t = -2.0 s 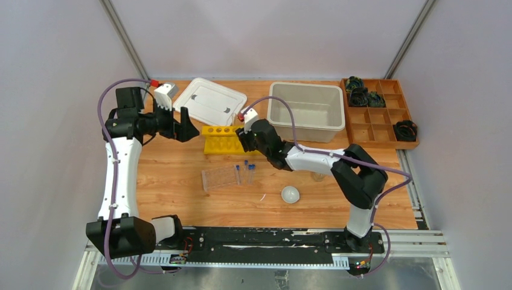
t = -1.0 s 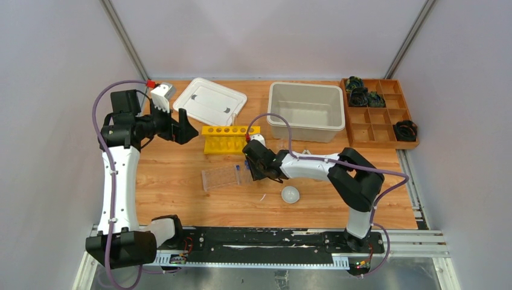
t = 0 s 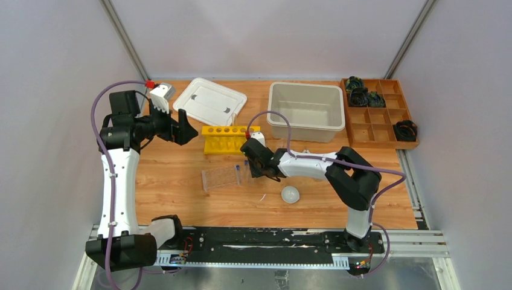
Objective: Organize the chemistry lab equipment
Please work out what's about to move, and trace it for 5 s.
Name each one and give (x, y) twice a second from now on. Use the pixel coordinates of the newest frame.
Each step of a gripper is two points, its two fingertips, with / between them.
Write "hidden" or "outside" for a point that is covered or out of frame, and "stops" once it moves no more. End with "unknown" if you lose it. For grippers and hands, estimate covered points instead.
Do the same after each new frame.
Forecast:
blue-capped test tube: hidden hidden (230, 135) (199, 126) (199, 125) (199, 125) (200, 125) hidden hidden hidden (205, 167)
robot's left gripper: (179, 124)/(198, 132) (179, 124)/(198, 132) (189, 132)/(204, 139) (198, 134)/(205, 138) (201, 136)/(203, 137) (201, 136)/(202, 137) (202, 136)/(203, 137) (193, 134)/(207, 142) (165, 127)/(185, 127) stops
robot's right gripper: (253, 171)/(256, 171) (255, 170)/(255, 170) (231, 135)/(231, 135) (199, 126)/(199, 126) (193, 127)/(202, 124) (194, 126)/(202, 124) (196, 123)/(201, 121) (209, 122)/(210, 122) (218, 148)/(218, 148) (204, 163)/(204, 162) (202, 165)/(202, 164)

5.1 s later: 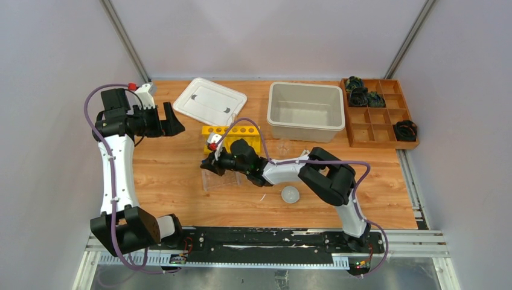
robot's right gripper: (201, 165)/(201, 164) (200, 164)/(200, 164) (202, 163)/(202, 163) (204, 160)/(205, 158) (204, 163)/(212, 152) (214, 150)/(233, 137) (247, 169)/(257, 164) (250, 172)/(258, 169) (252, 172)/(259, 169) (248, 169)/(254, 167) (249, 169)/(254, 167)

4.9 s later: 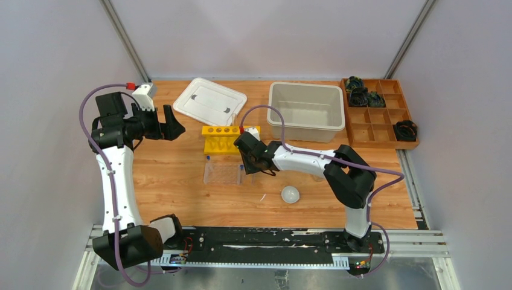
blue-capped test tube: (253, 174) (253, 174) (253, 174) (258, 171) (234, 153) (210, 135) (194, 124) stops
robot's left gripper: (163, 126)/(184, 128) (164, 126)/(185, 128) (164, 126)/(185, 128) (166, 125)/(186, 128) (172, 123)/(190, 127) (190, 130)/(201, 136) (195, 132)/(199, 135) stops
robot's right gripper: (248, 169)/(254, 167) (249, 170)/(255, 168) (250, 172)/(256, 170) (257, 168)/(257, 168) (233, 130)/(233, 130) (199, 123)/(199, 123) (193, 122)/(193, 122) (192, 122)/(192, 122) (189, 125)/(197, 123) (189, 121)/(198, 119) (190, 123)/(192, 123)

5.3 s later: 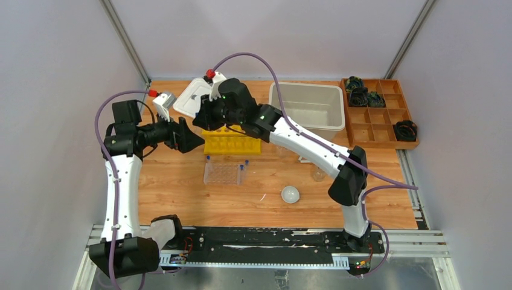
blue-capped test tube: (196, 126) (223, 144) (211, 163) (205, 170) stops
robot's left gripper: (190, 131)/(204, 139) (179, 128)/(198, 134) (162, 124)/(184, 125) (163, 125)/(185, 127) (166, 124)/(187, 127) stops
robot's right gripper: (195, 122)/(197, 121) (226, 139)/(228, 138) (207, 161)/(208, 160) (202, 170)/(203, 168) stops

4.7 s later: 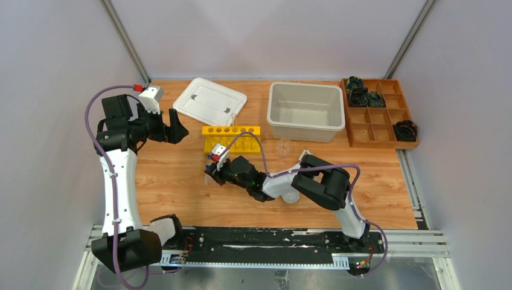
blue-capped test tube: hidden hidden hidden hidden (246, 169) (246, 169) (246, 169) (246, 169) hidden (235, 137) (207, 128)
robot's left gripper: (167, 126)/(188, 131) (167, 126)/(188, 131) (167, 126)/(188, 131) (165, 125)/(187, 130) (159, 124)/(183, 129) (162, 124)/(185, 129) (163, 123)/(186, 129) (165, 123)/(187, 130) (168, 124)/(189, 131) (174, 125)/(193, 133) (183, 128)/(195, 134)
robot's right gripper: (205, 170)/(207, 168) (205, 169)/(206, 167) (205, 173)/(209, 167) (213, 158)/(229, 146) (249, 160)/(260, 157) (244, 162)/(254, 160) (246, 164)/(254, 163) (247, 165)/(253, 164) (254, 162)/(254, 162) (237, 129)/(237, 129) (198, 121)/(198, 121)

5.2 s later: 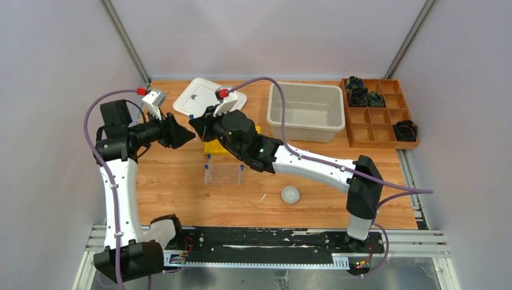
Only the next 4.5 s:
blue-capped test tube: (194, 124) (192, 123) (191, 123) (191, 124) (191, 125) hidden (227, 157) (221, 160) stops
robot's right gripper: (192, 120)/(192, 120) (190, 118)/(190, 118) (187, 124)/(196, 122) (190, 119)/(197, 118) (189, 121)/(192, 120) (211, 131)/(211, 131) (230, 152)/(230, 152) (219, 158)/(219, 158) stops

